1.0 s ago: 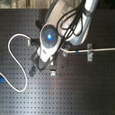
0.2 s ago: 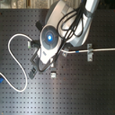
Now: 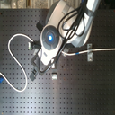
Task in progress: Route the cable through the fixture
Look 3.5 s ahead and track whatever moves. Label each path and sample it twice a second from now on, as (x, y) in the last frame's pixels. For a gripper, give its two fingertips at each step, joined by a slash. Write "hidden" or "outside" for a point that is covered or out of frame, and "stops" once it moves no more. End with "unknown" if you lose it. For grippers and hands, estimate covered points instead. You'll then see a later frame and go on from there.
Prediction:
white cable: (47, 51) (48, 53) (49, 53) (48, 53) (48, 53) (48, 53) (48, 54) (48, 54)
robot's right gripper: (56, 49)/(57, 48) (66, 48)/(66, 47) (66, 45)/(66, 44) (63, 45)/(63, 44) (63, 45)/(63, 44) (64, 47)/(64, 46) (62, 47)/(62, 46) (63, 50)/(63, 49)

